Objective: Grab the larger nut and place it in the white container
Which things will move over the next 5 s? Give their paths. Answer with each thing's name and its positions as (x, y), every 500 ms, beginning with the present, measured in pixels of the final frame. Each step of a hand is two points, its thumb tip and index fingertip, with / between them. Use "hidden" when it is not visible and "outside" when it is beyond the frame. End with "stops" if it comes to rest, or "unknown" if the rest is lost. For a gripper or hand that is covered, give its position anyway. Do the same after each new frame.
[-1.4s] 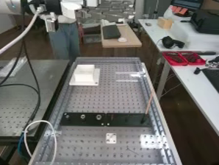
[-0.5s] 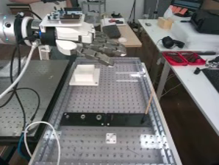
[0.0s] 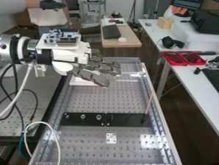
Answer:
five-fingered robot hand: (90, 63)/(101, 62) (87, 76)/(98, 75) (85, 90)/(95, 88) (83, 101)/(93, 100) (82, 106)/(91, 106) (81, 111)/(89, 111) (81, 115)/(87, 115) stops
human hand, black glove on the left: (57, 10)/(65, 7) (57, 17)/(64, 13) (57, 23)/(64, 20) (57, 29)/(63, 26) (57, 31)/(64, 29) (58, 33)/(64, 31) (59, 34)/(64, 33) stops

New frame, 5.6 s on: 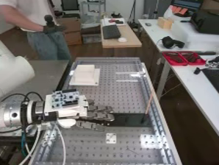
five-fingered robot hand: (84, 112)/(88, 111) (86, 88)/(90, 87) (88, 64)/(92, 63) (87, 67)/(92, 66) (86, 70)/(91, 69) (86, 67)/(96, 64) (80, 53)/(99, 47) (67, 39)/(96, 32) (62, 35)/(98, 27) (62, 36)/(99, 29) (60, 39)/(98, 31)
human hand, black glove on the left: (60, 31)/(65, 29) (63, 25)/(68, 24) (67, 20)/(72, 18) (66, 21)/(71, 19) (65, 21)/(70, 20) (60, 16)/(67, 13) (55, 7)/(62, 4) outside outside outside outside
human hand, bare on the right: outside outside outside outside outside outside outside (97, 32)/(101, 33) (104, 32)/(110, 33) (104, 32)/(111, 33) outside

